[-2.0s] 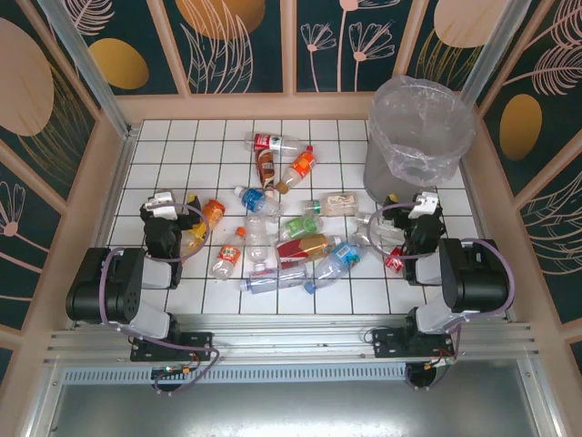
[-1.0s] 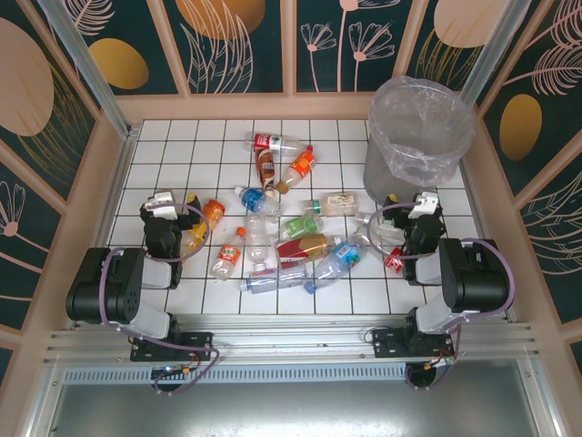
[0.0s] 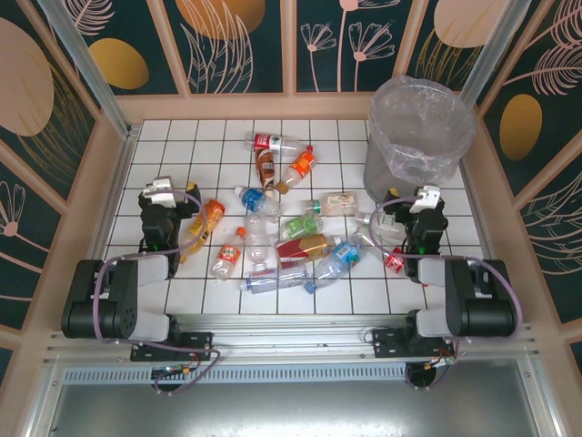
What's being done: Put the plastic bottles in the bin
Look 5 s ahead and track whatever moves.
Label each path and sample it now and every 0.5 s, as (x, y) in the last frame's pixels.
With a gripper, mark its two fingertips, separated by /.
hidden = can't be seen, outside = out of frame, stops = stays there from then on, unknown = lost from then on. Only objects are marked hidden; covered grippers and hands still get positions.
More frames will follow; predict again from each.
clear cola bottle with red label: (386, 255) (386, 255) (386, 255) (386, 255) (386, 255) (386, 256) (384, 259) (380, 259) (375, 255) (373, 245) (363, 209)
robot's left gripper: (156, 188)/(189, 184) (163, 179)/(193, 172) (209, 162)/(231, 163) (215, 169)/(235, 173) stops
robot's right gripper: (395, 189)/(427, 194) (384, 180)/(414, 190) (378, 210)/(405, 227) (363, 225)/(391, 238) (364, 234)/(391, 245) (362, 235)/(390, 242) (356, 236)/(385, 240) (354, 234)/(378, 235) (354, 234)/(376, 231) (349, 223)/(368, 219) (337, 181)/(358, 177)

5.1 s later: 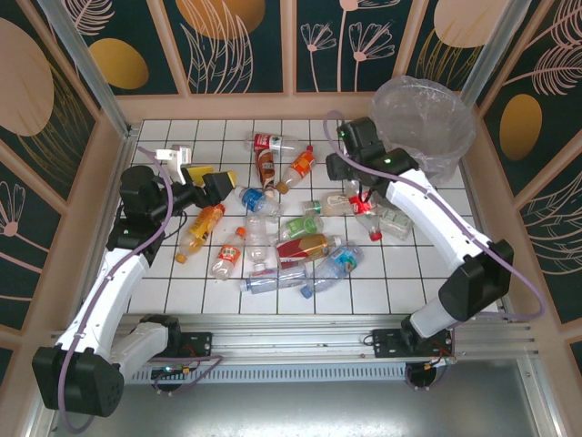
clear cola bottle with red label: (360, 200) (357, 139) (399, 100) (410, 100) (410, 125) hidden hidden hidden hidden hidden hidden
robot's left gripper: (212, 169)/(233, 173) (213, 168)/(233, 173) (213, 169)/(234, 173) (214, 169)/(234, 173) (214, 170)/(235, 173) (214, 171)/(235, 173) (215, 171)/(235, 173) (215, 171)/(235, 173) (216, 153)/(236, 161) (220, 163)/(240, 173) (220, 162)/(239, 172)
robot's right gripper: (335, 165)/(357, 161) (340, 101)/(365, 98) (400, 48)/(427, 50) (404, 48)/(430, 48) (386, 97)/(408, 91) (385, 120)/(410, 114) (386, 112)/(414, 107) (390, 100)/(420, 100) (355, 159)/(380, 161) (352, 202)/(372, 207) (355, 226)/(378, 235)

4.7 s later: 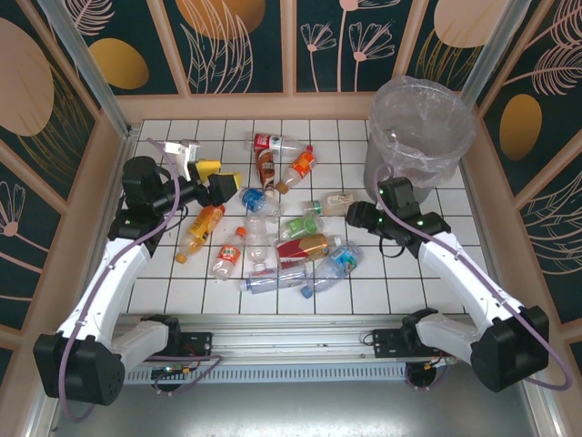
clear bottle with white and green label: hidden hidden (387, 220) (387, 220) (386, 221) (382, 221) (379, 221) (374, 222) (367, 220) (347, 189) (340, 146)
robot's left gripper: (220, 164)/(239, 175) (222, 159)/(240, 168) (227, 159)/(245, 167) (227, 159)/(244, 167) (225, 159)/(244, 167) (225, 159)/(243, 167) (224, 159)/(243, 166) (224, 160)/(243, 167) (228, 162)/(245, 171) (232, 165)/(248, 176) (233, 165)/(248, 177)
robot's right gripper: (352, 214)/(372, 221) (356, 227)/(382, 234) (361, 216)/(391, 216) (365, 211)/(397, 209) (366, 215)/(396, 213) (360, 216)/(386, 213) (361, 220)/(389, 216) (360, 223)/(382, 220) (361, 222)/(377, 219) (338, 186)/(354, 179) (330, 141)/(348, 134)

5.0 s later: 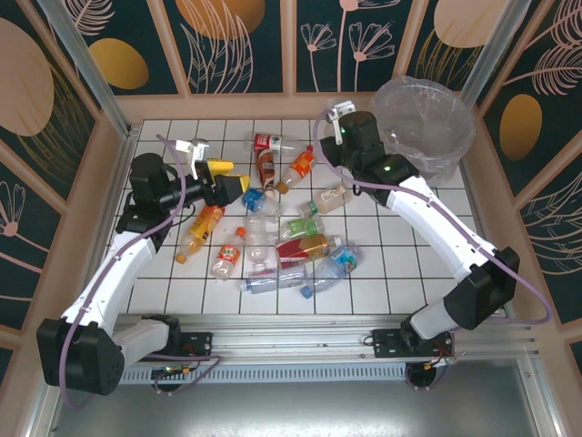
clear bottle with white and green label: (340, 146) (389, 116) (416, 101) (408, 110) (401, 120) hidden hidden hidden hidden hidden hidden
robot's left gripper: (233, 165)/(248, 177) (233, 165)/(248, 177) (233, 165)/(248, 177) (233, 165)/(248, 177) (233, 165)/(248, 177) (233, 165)/(248, 177) (233, 165)/(248, 177) (232, 165)/(247, 176) (231, 169)/(248, 181) (230, 179)/(248, 192) (219, 173)/(242, 182)
robot's right gripper: (330, 140)/(348, 133) (377, 102)/(398, 100) (414, 99)/(436, 97) (397, 121)/(415, 119) (391, 136)/(409, 135) (388, 139)/(409, 138) (392, 126)/(413, 127) (392, 100)/(417, 99) (326, 158)/(348, 152) (311, 229)/(330, 222) (287, 270)/(303, 255)

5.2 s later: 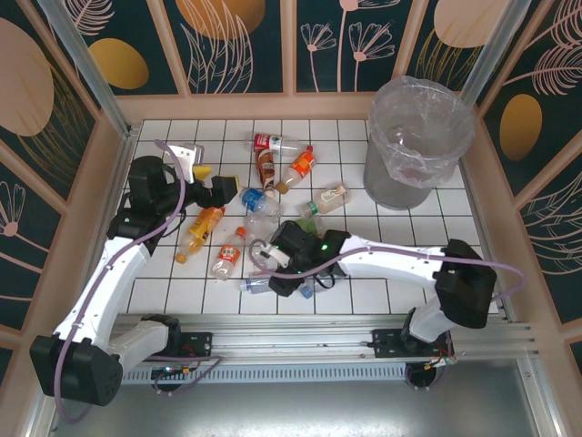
slim bluish clear bottle: (276, 280) (276, 280) (276, 289) (273, 286) (276, 260) (316, 213) (364, 162) (412, 111) (425, 112) (426, 118) (422, 126)
robot's left gripper: (211, 169)/(237, 178) (213, 169)/(238, 178) (216, 169)/(240, 178) (221, 167)/(242, 178) (224, 135)/(241, 148) (245, 143)/(256, 161) (286, 157)/(296, 174) (297, 166)/(305, 184) (298, 169)/(307, 187) stops
robot's right gripper: (277, 284)/(290, 266) (260, 293)/(269, 272) (265, 297)/(271, 274) (261, 294)/(266, 276) (258, 263)/(268, 247) (297, 202)/(313, 192) (354, 126)/(375, 120) (398, 102)/(419, 100) (424, 94)/(445, 94) (414, 114)/(434, 111) (410, 126)/(429, 123)

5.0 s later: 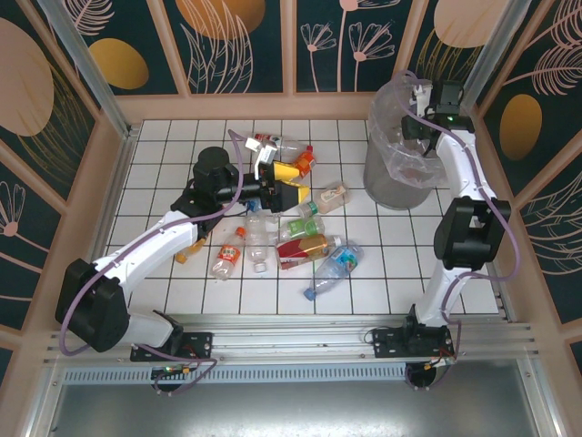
slim bluish clear bottle: (422, 126) (421, 127) (419, 134) (419, 138) hidden hidden hidden hidden hidden hidden hidden
clear bottle with white cap: (257, 241) (257, 241) (257, 241) (257, 241) (257, 241) (257, 241) (257, 241) (258, 241) (259, 241) (260, 240) (266, 214)
robot's left gripper: (299, 173)/(308, 189) (299, 173)/(309, 189) (299, 173)/(309, 190) (290, 167)/(306, 186) (260, 170)/(288, 180) (244, 210)/(272, 206) (243, 229)/(267, 223) (246, 227)/(268, 222) (248, 228)/(268, 224) (250, 225)/(267, 223) (258, 193)/(275, 192)
robot's right gripper: (410, 126)/(429, 123) (409, 128)/(431, 124) (405, 124)/(428, 120) (404, 99)/(431, 98) (344, 150)/(366, 146) (339, 178)/(358, 174) (327, 189)/(345, 182) (323, 191)/(341, 185) (322, 193)/(339, 187) (319, 200)/(336, 195) (317, 201)/(333, 197)

